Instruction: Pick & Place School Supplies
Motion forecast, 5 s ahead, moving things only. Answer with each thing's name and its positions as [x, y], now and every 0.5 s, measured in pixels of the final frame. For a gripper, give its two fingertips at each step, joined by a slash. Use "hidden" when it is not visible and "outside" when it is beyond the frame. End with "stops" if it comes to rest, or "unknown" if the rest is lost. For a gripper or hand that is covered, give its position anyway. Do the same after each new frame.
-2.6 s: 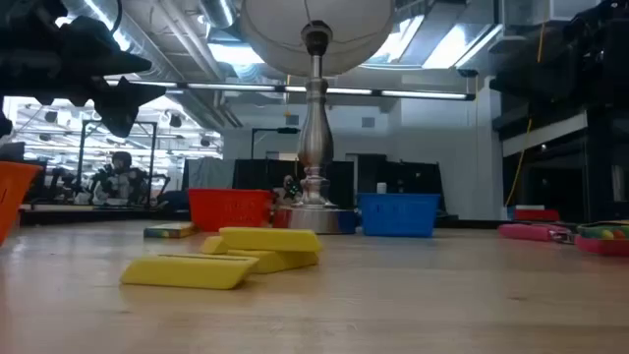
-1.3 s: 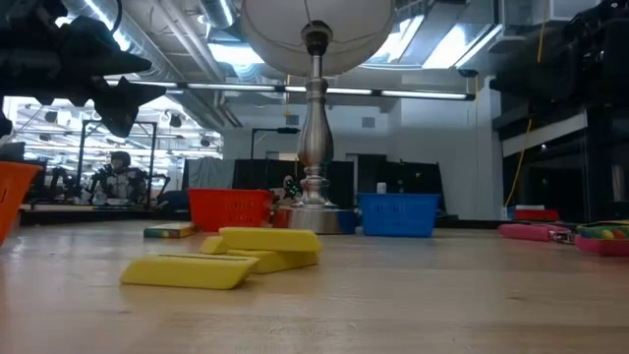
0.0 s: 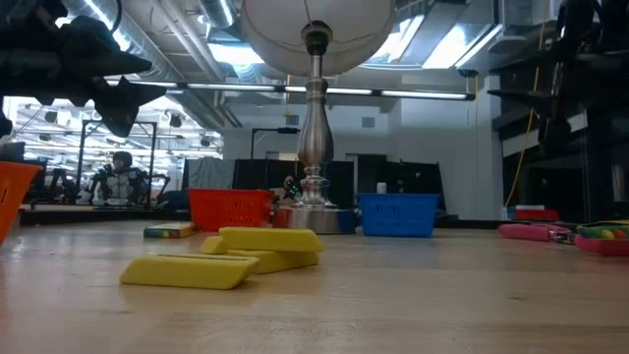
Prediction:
robot's left gripper: [166, 93]/[153, 70] [177, 68]/[172, 41] outside outside [168, 10]/outside [50, 16]/outside outside outside outside outside outside
robot's right gripper: [488, 68]/[486, 88] [489, 45]/[484, 66] outside outside outside outside outside outside outside/[612, 182] outside/[598, 189] outside/[616, 231]

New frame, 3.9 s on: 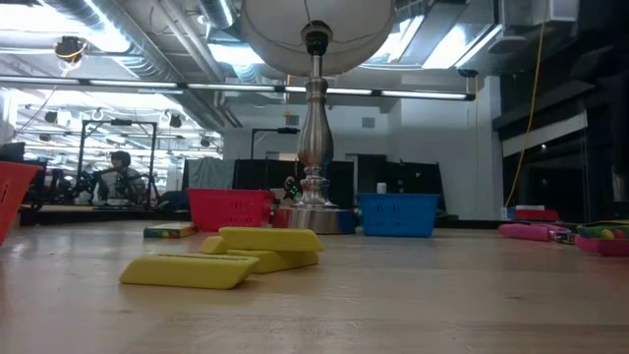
pink and yellow pencil pouch: [609, 239] [609, 239] [609, 239] [609, 239] [610, 224] [580, 194] hidden hidden hidden hidden hidden
robot's right gripper: outside/[621, 179] outside/[598, 179] outside/[612, 223] outside/[624, 239] outside/[618, 234] [562, 184]/[554, 182] [366, 68]/[369, 72] outside outside outside outside

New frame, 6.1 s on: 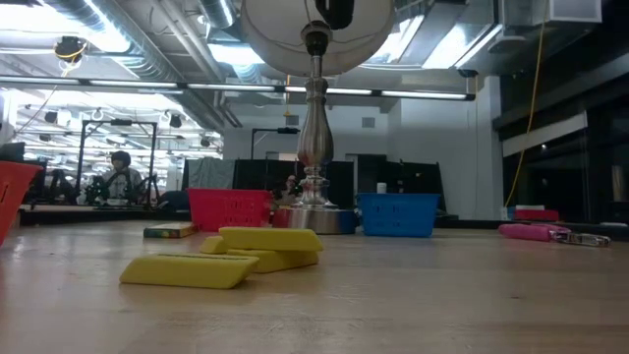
orange plastic basket: [6, 200] [4, 193] [2, 187] [0, 181] stops
robot's left gripper: outside outside outside outside outside [29, 72]/outside [103, 125]/[134, 111] [99, 138]/[134, 126] [107, 133]/[141, 118] [118, 128]/[151, 109] [123, 125]/[155, 105]
robot's right gripper: outside outside outside outside outside outside/[352, 9] [332, 14]/[349, 56] [311, 96]/[337, 124] [275, 158]/[306, 181] [299, 210]/[329, 226] [295, 219]/[316, 230]

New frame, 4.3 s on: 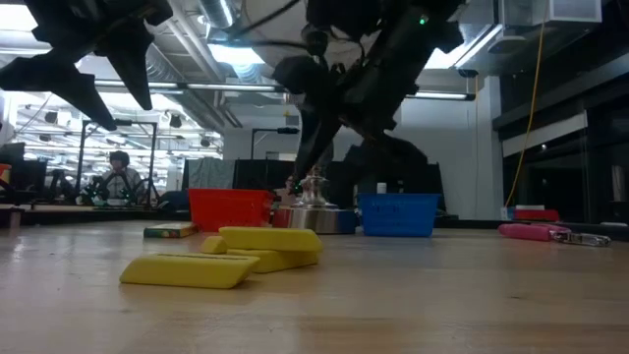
robot's left gripper: [116, 129]/[149, 111] [122, 126]/[154, 106] [123, 125]/[155, 105] [123, 125]/[156, 105] [123, 125]/[155, 104] [119, 122]/[151, 101] stops
robot's right gripper: [295, 183]/[327, 201] [298, 222]/[324, 234] [293, 222]/[311, 232] [295, 231]/[307, 237] [298, 232]/[298, 232] [287, 203]/[287, 204] [260, 183]/[288, 205] [260, 201]/[287, 221] [273, 216]/[300, 232] [281, 220]/[308, 235] [284, 224]/[315, 239]

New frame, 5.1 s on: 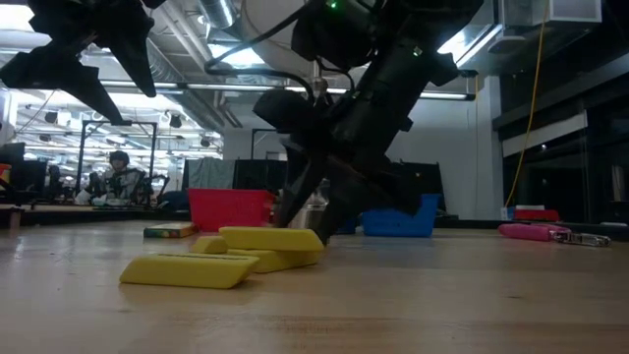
crayon box: hidden hidden hidden [267, 228] [256, 188] [236, 121] [216, 54] hidden hidden hidden hidden
robot's left gripper: [121, 121]/[152, 98] [121, 121]/[152, 98] [117, 121]/[149, 99] [117, 121]/[149, 99] [131, 112]/[160, 84] [175, 84]/[205, 38] [197, 81]/[224, 36] [222, 53]/[224, 49] [157, 76]/[160, 72] outside outside
robot's right gripper: [282, 227]/[316, 243] [283, 234]/[317, 250] [295, 246]/[317, 256] [297, 243]/[297, 243] [281, 158]/[281, 158] [256, 102]/[257, 102] [243, 57]/[243, 57] [244, 57]/[244, 57] [239, 49]/[262, 80] [246, 58]/[269, 88] [246, 60]/[270, 90]

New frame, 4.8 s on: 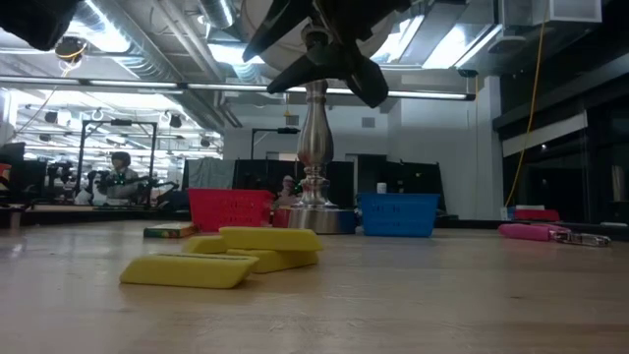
crayon box: [171, 230] [171, 230] [171, 230] [171, 230] [171, 230] [171, 230] [171, 230] [170, 231] [167, 232] [158, 231] [150, 231]
robot's left gripper: outside [32, 110]/[60, 72] [56, 135]/[79, 121] outside [103, 146]/[108, 144] [138, 200]/[176, 185] [169, 213]/[204, 194] [169, 227]/[204, 209] [159, 227]/[194, 210] [147, 228]/[183, 213] [149, 217]/[184, 200]
robot's right gripper: [246, 59]/[270, 89] [252, 67]/[276, 96] [256, 75]/[279, 103] [256, 75]/[279, 103] [260, 81]/[283, 108] [271, 75]/[293, 101] [291, 76]/[312, 100] stops

